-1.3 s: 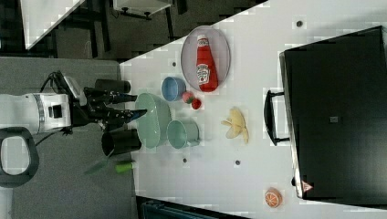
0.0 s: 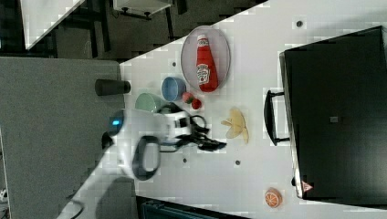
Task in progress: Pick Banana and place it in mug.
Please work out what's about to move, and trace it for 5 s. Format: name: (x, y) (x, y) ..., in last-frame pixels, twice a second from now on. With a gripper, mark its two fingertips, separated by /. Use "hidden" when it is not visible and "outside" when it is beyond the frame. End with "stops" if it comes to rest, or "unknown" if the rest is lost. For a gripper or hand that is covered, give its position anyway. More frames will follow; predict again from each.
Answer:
peeled yellow toy banana: (236, 125) (236, 126) (236, 128) (235, 128) (221, 123) (185, 132) (150, 141) (151, 143) (164, 143) (175, 137) (178, 135)
black two-finger robot gripper: (210, 131)/(226, 145) (220, 130)/(232, 141) (231, 130)/(239, 137) (239, 129)/(243, 133) (225, 125)/(229, 128) (189, 134)/(194, 137) (154, 143)/(159, 146) (154, 145)/(160, 149) (166, 146)/(172, 149) (162, 141)/(173, 149) (157, 123)/(172, 138)

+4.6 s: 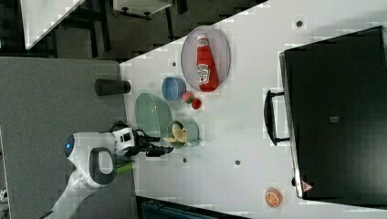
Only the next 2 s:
black two-finger robot gripper: (161, 139)/(174, 149) (155, 117)/(171, 134) (141, 118)/(156, 142) (125, 126)/(140, 157) (128, 123)/(142, 152)

